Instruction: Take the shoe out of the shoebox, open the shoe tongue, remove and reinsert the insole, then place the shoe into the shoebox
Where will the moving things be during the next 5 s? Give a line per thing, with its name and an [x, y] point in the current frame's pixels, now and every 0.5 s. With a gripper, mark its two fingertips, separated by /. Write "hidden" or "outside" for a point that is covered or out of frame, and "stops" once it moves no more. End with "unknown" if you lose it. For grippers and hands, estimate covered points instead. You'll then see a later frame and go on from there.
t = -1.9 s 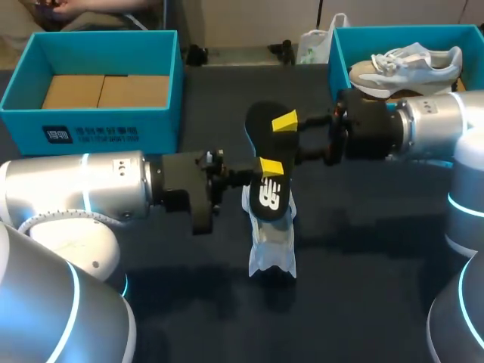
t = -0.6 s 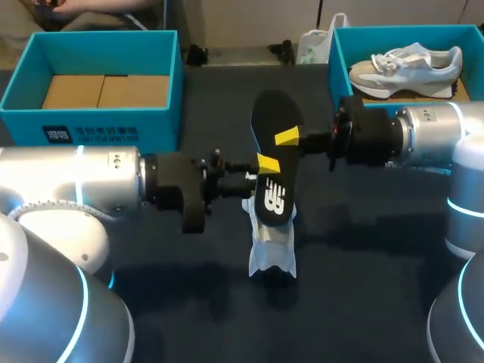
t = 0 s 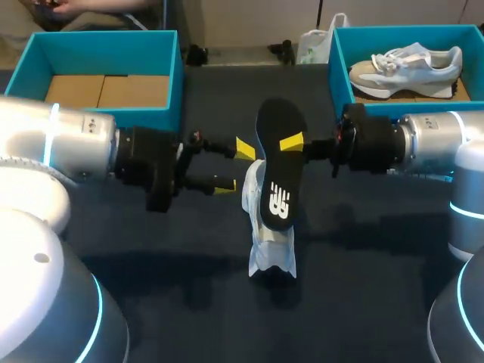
black and blue insole: [281, 163] [280, 167] [278, 170] [275, 172] [275, 172] [274, 174] [274, 175] [274, 174] [274, 173] stops
robot's left gripper: [253, 156]/[235, 185] [242, 151]/[215, 181] [249, 135]/[212, 163] [265, 115]/[220, 138] [284, 103]/[233, 120] [298, 98]/[244, 108] [303, 99]/[248, 101] [306, 97]/[251, 99] [308, 90]/[254, 97] [289, 102]/[238, 116] [280, 107]/[235, 131]
robot's right gripper: [280, 149]/[280, 150] [279, 153]/[279, 155] [277, 157]/[276, 158] [275, 159]/[275, 160] [274, 158]/[274, 159] [272, 160]/[273, 161] [272, 160]/[272, 161] [273, 159]/[273, 160] [273, 159]/[273, 160] [274, 158]/[274, 159] [276, 157]/[276, 159]

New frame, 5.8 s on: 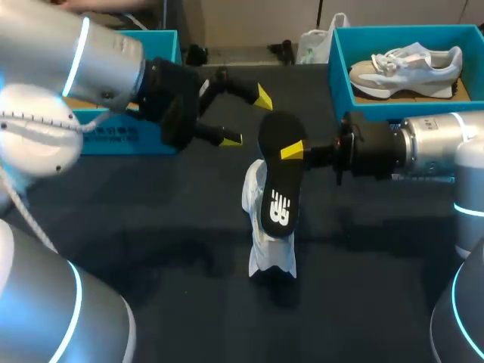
black and blue insole: [281, 172] [283, 173] [284, 170] [281, 172] [271, 175] [270, 177] [270, 179] [269, 181] [261, 186] [252, 187] [246, 187]
robot's left gripper: [269, 108]/[243, 140] [257, 113]/[244, 146] [254, 120]/[249, 152] [253, 120]/[249, 153] [268, 124]/[264, 157] [276, 136]/[274, 151] [277, 145]/[276, 149] [276, 150]/[276, 152] [266, 155]/[266, 158] [258, 155]/[257, 158] [254, 155]/[253, 157]
robot's right gripper: [281, 158]/[281, 159] [284, 158]/[284, 160] [285, 155]/[285, 157] [281, 157]/[281, 158] [271, 160]/[271, 161] [268, 161]/[268, 163] [268, 163]/[268, 164] [271, 162]/[271, 168] [292, 150]/[297, 177] [307, 149]/[319, 160] [311, 153]/[320, 152]

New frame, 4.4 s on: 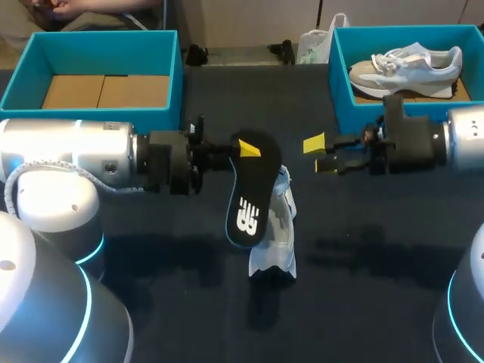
black and blue insole: [253, 187] [246, 187] [246, 188] [235, 175] [238, 166] [238, 175] [242, 189] [247, 200] [251, 209] [254, 216] [257, 221]
robot's left gripper: [259, 155]/[259, 158] [254, 155]/[254, 158] [255, 158]/[255, 161] [251, 159]/[250, 162] [249, 168]/[249, 171] [250, 180]/[250, 183] [256, 194]/[256, 197] [259, 203]/[259, 206] [261, 209]/[261, 211] [263, 211]/[263, 214] [266, 217]/[266, 219]
robot's right gripper: [305, 150]/[316, 165] [312, 152]/[320, 151] [314, 160]/[326, 150] [332, 168]/[340, 145] [331, 165]/[339, 142] [336, 181]/[342, 144] [337, 204]/[337, 160] [327, 218]/[325, 176] [320, 220]/[319, 178] [317, 230]/[314, 189] [308, 235]/[305, 196]

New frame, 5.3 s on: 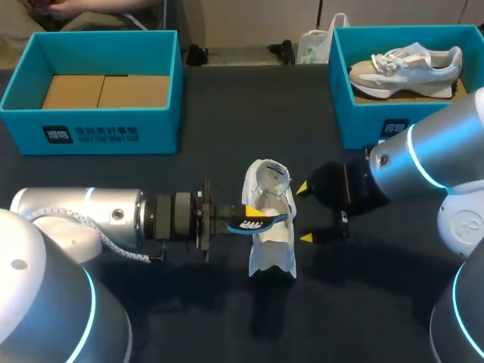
black and blue insole: [259, 224] [262, 227] [265, 231] [267, 232] [269, 234] [270, 235] [272, 234] [274, 236] [273, 234] [276, 239] [279, 244]
robot's left gripper: [266, 219]/[266, 222] [269, 223]/[269, 226] [270, 224]/[270, 227] [272, 228]/[272, 230] [272, 229]/[272, 231] [273, 228]/[273, 231] [276, 228]/[276, 231] [279, 228]/[280, 231] [280, 226]/[280, 229] [285, 228]/[285, 231] [287, 233]/[287, 235]

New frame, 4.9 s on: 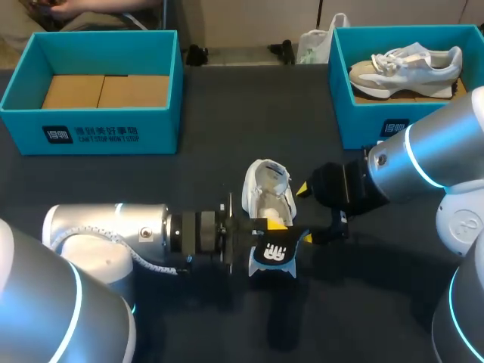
black and blue insole: [279, 243] [277, 247] [273, 245] [271, 243] [268, 241] [271, 238] [274, 234] stops
robot's left gripper: [287, 231]/[287, 234] [285, 234]/[286, 237] [280, 236]/[280, 238] [277, 236]/[277, 238] [275, 231]/[275, 233] [275, 228]/[275, 231] [276, 227]/[276, 233] [276, 225]/[275, 235] [274, 228]/[274, 231] [271, 230]/[271, 233] [273, 219]/[272, 233]

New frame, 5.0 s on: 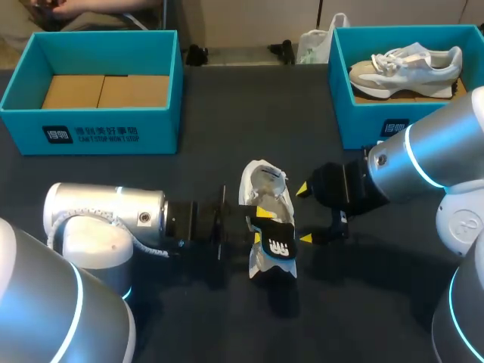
black and blue insole: [274, 234] [273, 229] [272, 224] [272, 222] [272, 221] stops
robot's left gripper: [273, 219]/[272, 233] [271, 228]/[270, 232] [267, 230]/[267, 232] [268, 222]/[267, 228] [271, 224]/[271, 226] [268, 227]/[268, 229] [267, 225]/[267, 227] [270, 222]/[268, 233] [269, 224]/[269, 226] [265, 222]/[265, 223] [269, 214]/[268, 224]

